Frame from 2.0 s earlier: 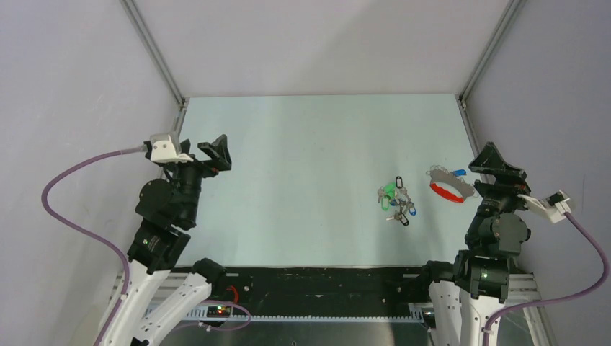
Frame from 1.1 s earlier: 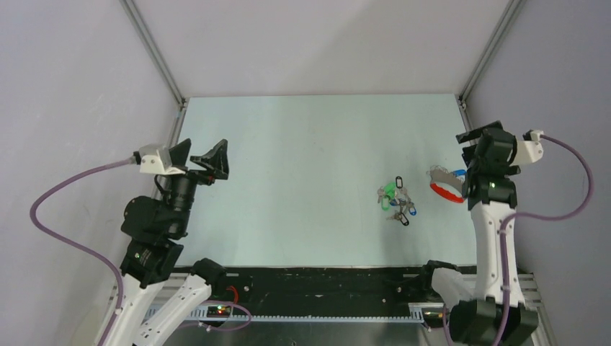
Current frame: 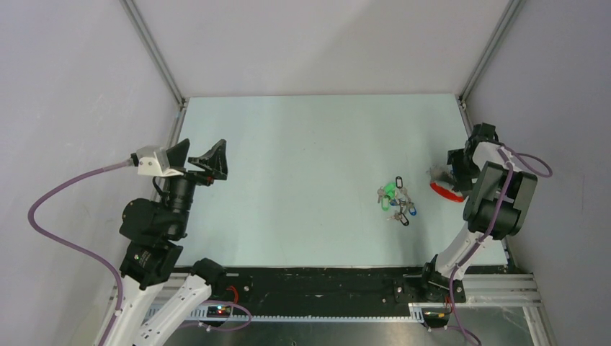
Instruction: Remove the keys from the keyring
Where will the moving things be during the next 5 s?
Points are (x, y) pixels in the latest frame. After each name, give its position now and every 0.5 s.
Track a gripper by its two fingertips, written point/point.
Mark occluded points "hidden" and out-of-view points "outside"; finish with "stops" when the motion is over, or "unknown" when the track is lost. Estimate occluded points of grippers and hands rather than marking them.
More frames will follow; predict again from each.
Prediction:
metal keyring holder with red handle: (451, 185) (452, 179) (453, 176) (452, 176) (452, 177) (449, 176) (440, 168) (385, 147) (334, 173) (326, 175) (325, 172)
key with blue tag: hidden hidden hidden (455, 163) (451, 163) (451, 163) hidden hidden (316, 172) stops
robot's left gripper: (190, 138)/(224, 138) (190, 138)/(224, 138) (190, 138)/(223, 138) (190, 138)/(224, 138) (190, 138)/(224, 139) (187, 139)/(221, 139) (186, 140)/(220, 140) (201, 136)/(234, 138) (253, 135)/(278, 149) (274, 140)/(291, 159) (294, 154)/(302, 167)
robot's right gripper: (450, 165)/(455, 189) (451, 166)/(453, 182) (450, 167)/(450, 167) (452, 150)/(458, 171) (450, 152)/(458, 168) (449, 167)/(452, 174) (445, 168)/(445, 168) (381, 124)/(381, 124) (329, 153)/(329, 153) (324, 153)/(324, 153) (324, 149)/(324, 149)

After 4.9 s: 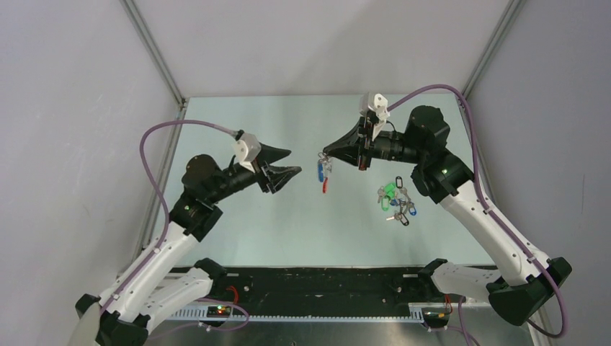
metal keyring holder with red handle: (326, 172) (325, 170) (325, 168) (313, 175) (306, 179) (306, 180) (300, 182) (298, 179) (304, 185) (311, 193) (312, 198)
key with blue tag: (320, 172) (317, 166) (312, 171) (309, 175) hidden hidden hidden hidden hidden (312, 188) (310, 191)
robot's left gripper: (291, 152)/(301, 167) (296, 155)/(304, 168) (305, 163)/(311, 176) (307, 166)/(312, 176) (308, 166)/(312, 176) (311, 171)/(314, 179) (311, 172)/(311, 172) (302, 170)/(302, 170) (299, 170)/(299, 170) (301, 174)/(301, 174) (306, 182)/(306, 182)
robot's right gripper: (324, 149)/(324, 149) (321, 148)/(321, 148) (318, 149)/(318, 149) (310, 154)/(310, 154) (304, 157)/(304, 157) (303, 156)/(303, 156) (301, 161)/(301, 161) (325, 184)/(328, 173) (325, 185)/(330, 172) (327, 182)/(330, 170) (323, 186)/(325, 176)

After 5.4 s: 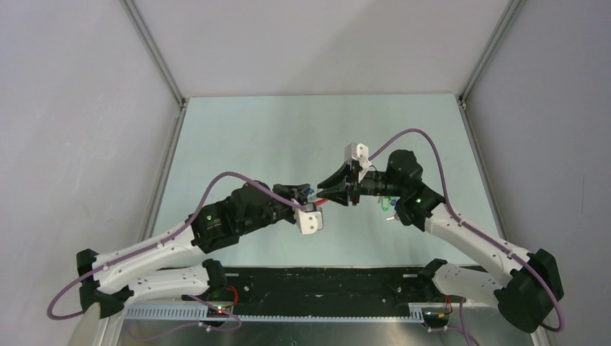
metal keyring holder with red handle: (313, 203) (312, 203) (314, 207) (316, 210) (311, 211) (308, 211) (314, 211) (315, 208) (309, 197) (305, 187) (305, 186)
robot's left gripper: (310, 187)/(310, 188) (308, 188)/(308, 188) (307, 191)/(307, 191) (307, 194)/(307, 194) (307, 194)/(307, 194) (307, 194)/(307, 194) (309, 195)/(309, 195) (307, 193)/(307, 193) (303, 179)/(303, 179) (300, 171)/(300, 171) (301, 172)/(301, 172)
robot's right gripper: (316, 193)/(317, 186) (316, 198)/(316, 191) (319, 198)/(319, 188) (318, 184)/(319, 179) (316, 205)/(316, 200) (315, 206)/(316, 201) (322, 204)/(323, 194) (319, 201)/(321, 195) (313, 200)/(316, 194) (309, 183)/(312, 176) (304, 183)/(306, 176)

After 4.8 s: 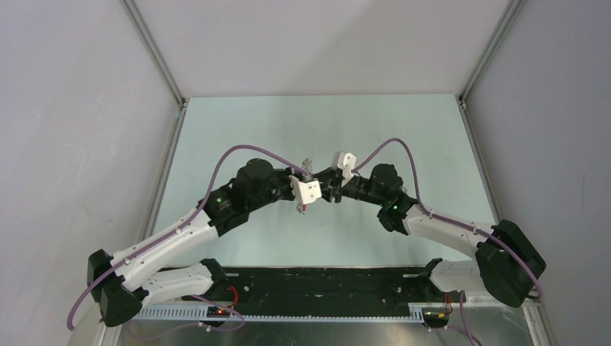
metal keyring holder with red handle: (305, 186) (307, 185) (306, 187) (307, 188) (310, 190) (312, 189) (315, 188) (318, 186) (315, 189) (312, 191) (313, 185)
robot's right gripper: (305, 185)/(307, 177) (307, 178)/(309, 171) (304, 182)/(306, 176) (304, 180)/(304, 180) (306, 180)/(306, 180) (312, 175)/(312, 175) (315, 170)/(315, 170) (316, 175)/(316, 175) (315, 179)/(315, 179) (312, 181)/(312, 181) (312, 171)/(312, 171)

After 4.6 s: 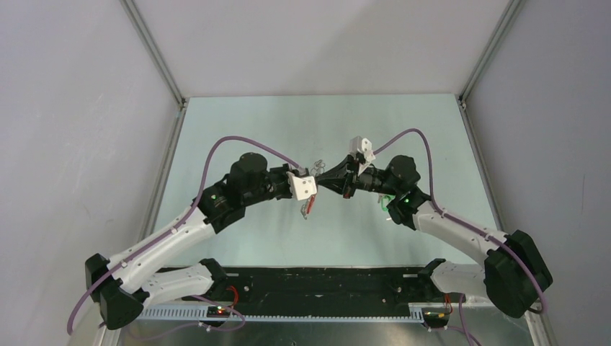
robot's right gripper: (313, 179)/(313, 179) (312, 169)/(312, 169) (312, 165)/(312, 165) (313, 168)/(313, 168) (308, 171)/(308, 171) (305, 180)/(306, 178) (306, 197)/(306, 189) (305, 194)/(305, 185) (304, 189)/(305, 181) (310, 180)/(312, 174) (305, 187)/(307, 181)

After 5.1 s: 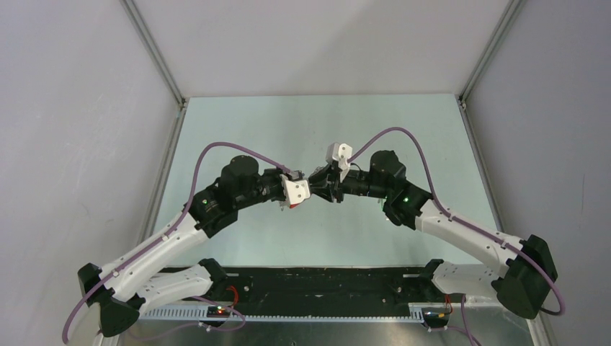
metal keyring holder with red handle: (301, 189) (301, 187) (301, 187) (303, 187) (305, 188) (306, 188) (306, 189) (303, 192) (301, 196) (300, 198) (297, 201)
robot's right gripper: (303, 187)/(305, 181) (301, 180)/(302, 175) (299, 182)/(302, 174) (303, 177)/(303, 177) (308, 179)/(308, 179) (309, 177)/(309, 177) (306, 177)/(306, 177) (303, 183)/(303, 183) (302, 186)/(302, 186) (300, 190)/(300, 190) (297, 194)/(297, 194)

